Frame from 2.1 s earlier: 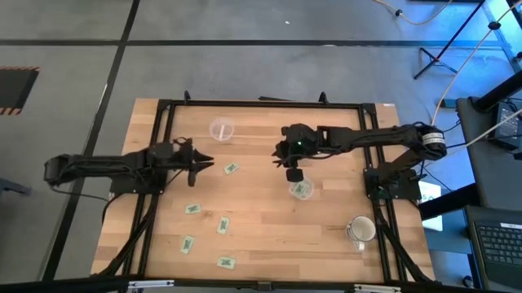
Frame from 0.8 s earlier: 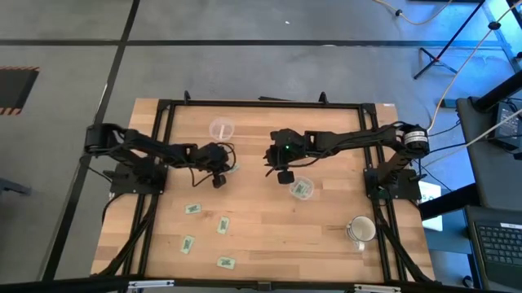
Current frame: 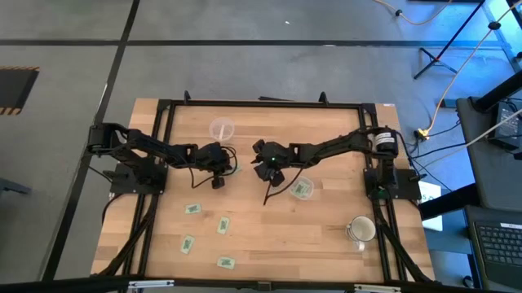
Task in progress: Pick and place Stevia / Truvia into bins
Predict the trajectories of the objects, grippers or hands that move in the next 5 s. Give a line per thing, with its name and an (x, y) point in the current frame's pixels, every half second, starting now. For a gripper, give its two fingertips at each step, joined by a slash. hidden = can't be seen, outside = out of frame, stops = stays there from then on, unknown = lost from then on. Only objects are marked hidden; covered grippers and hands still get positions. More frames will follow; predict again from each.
green sweetener packet: (233, 169) (240, 169) (246, 168) (246, 168) (247, 168) (248, 169) hidden hidden hidden hidden hidden
robot's left gripper: (233, 168)/(233, 168) (239, 168)/(239, 168) (243, 168)/(243, 168) (243, 168)/(243, 169) (244, 171)/(244, 171) (244, 169)/(244, 170) (243, 160)/(243, 165) (240, 156)/(240, 161) stops
robot's right gripper: (254, 168)/(251, 163) (249, 167)/(246, 162) (255, 170)/(252, 165) (254, 171)/(252, 166) (254, 168)/(252, 165) (253, 167)/(253, 167) (257, 162)/(257, 162) (287, 157)/(287, 157) (310, 179)/(310, 179) (306, 187)/(306, 187) (304, 188)/(304, 187)

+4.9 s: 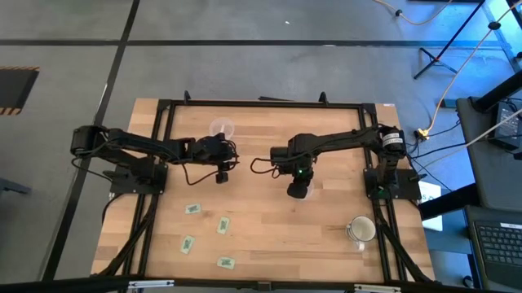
green sweetener packet: (223, 225) (223, 225) (223, 225) (223, 225) (223, 225) (223, 225) (223, 225) (227, 217) (237, 196) (240, 189) (241, 188)
robot's left gripper: (239, 157)/(240, 162) (239, 157)/(240, 162) (235, 158)/(235, 164) (225, 192)/(223, 197) (225, 218)/(225, 219) (223, 227)/(223, 227) (224, 231)/(224, 231) (230, 218)/(230, 218) (237, 199)/(237, 199) (239, 194)/(239, 194) (239, 193)/(239, 193)
robot's right gripper: (304, 188)/(304, 188) (305, 186)/(306, 181) (294, 177)/(294, 171) (273, 169)/(272, 164) (266, 165)/(266, 159) (267, 166)/(267, 160) (267, 166)/(266, 160) (261, 170)/(261, 165) (258, 169)/(259, 164) (260, 170)/(261, 162) (256, 177)/(258, 167)

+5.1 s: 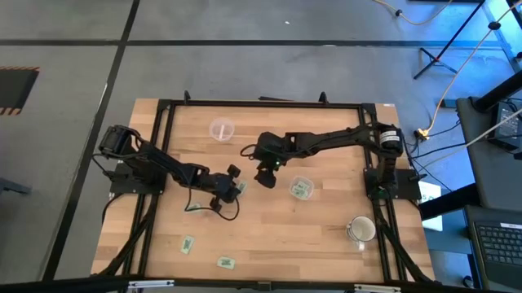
green sweetener packet: (241, 187) (242, 184) (242, 182) (243, 182) (245, 183) (247, 185) (248, 186) (248, 186) (249, 185) (250, 185) (261, 176)
robot's left gripper: (240, 192)/(240, 192) (242, 189)/(242, 189) (243, 187)/(243, 187) (244, 185)/(244, 185) (245, 184)/(245, 184) (249, 187)/(249, 187) (249, 187)/(249, 187) (249, 187)/(249, 187) (249, 187)/(249, 187) (250, 185)/(250, 187) (248, 179)/(247, 183)
robot's right gripper: (255, 178)/(257, 169) (250, 177)/(254, 169) (247, 181)/(252, 174) (246, 181)/(250, 174) (246, 183)/(250, 176) (248, 185)/(252, 179) (252, 187)/(256, 182) (253, 184)/(255, 181) (253, 183)/(254, 181) (253, 182)/(254, 182) (256, 175)/(256, 175)

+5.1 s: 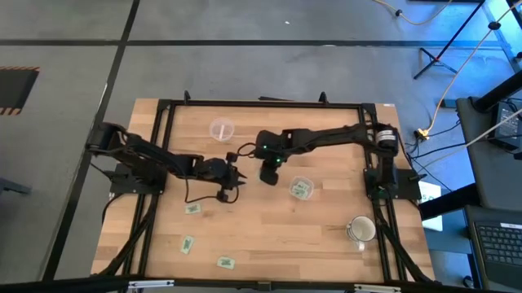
green sweetener packet: (263, 174) hidden hidden hidden hidden (301, 189) stops
green sweetener packet: (193, 208) (193, 208) (193, 208) (193, 208) (193, 208) (193, 208) (193, 208) (193, 208) (197, 206) (214, 195) (231, 186)
robot's left gripper: (247, 178)/(246, 182) (246, 174)/(245, 178) (246, 172)/(245, 176) (245, 169)/(245, 173) (240, 171)/(240, 175) (216, 184)/(215, 188) (194, 205)/(194, 205) (187, 208)/(187, 208) (191, 206)/(191, 206) (210, 194)/(210, 194) (229, 184)/(229, 184)
robot's right gripper: (261, 171)/(261, 171) (298, 170)/(298, 170) (304, 183)/(304, 183) (302, 188)/(303, 187) (300, 185)/(303, 180) (269, 170)/(270, 164) (264, 162)/(265, 156) (263, 162)/(264, 156) (262, 163)/(263, 157) (257, 171)/(257, 165) (254, 185)/(252, 179)

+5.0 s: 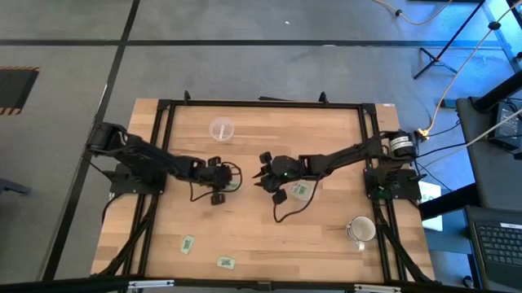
green sweetener packet: (231, 186) (237, 184) (238, 183) (238, 183) (239, 183) (240, 183) (241, 183) hidden hidden hidden hidden
robot's left gripper: (229, 184)/(229, 184) (234, 181)/(234, 181) (235, 181)/(235, 181) (236, 181)/(236, 181) (236, 181)/(236, 181) (236, 181)/(236, 181) (237, 177)/(237, 178) (237, 171)/(237, 176) stops
robot's right gripper: (254, 185)/(252, 179) (250, 186)/(247, 181) (250, 187)/(247, 183) (252, 186)/(248, 182) (250, 187)/(246, 183) (249, 186)/(248, 186) (249, 179)/(249, 179) (281, 171)/(281, 171) (303, 186)/(303, 186) (301, 194)/(301, 194) (301, 191)/(301, 191)

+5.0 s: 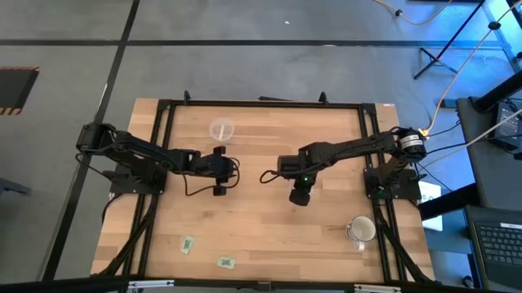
robot's left gripper: (237, 170)/(237, 175) (237, 170)/(237, 174) (226, 179)/(226, 182) (212, 214)/(212, 214) (226, 240)/(226, 240) (232, 264)/(232, 264) (230, 267)/(230, 267) (224, 259)/(224, 259) (230, 236)/(230, 236) (245, 200)/(245, 200) (247, 186)/(247, 186)
robot's right gripper: (301, 191)/(301, 191) (302, 191)/(303, 187) (283, 173)/(282, 168) (264, 165)/(263, 159) (264, 165)/(263, 159) (264, 165)/(263, 159) (264, 165)/(263, 159) (265, 165)/(263, 160) (270, 166)/(269, 161) (276, 160)/(275, 154) (279, 165)/(277, 161)

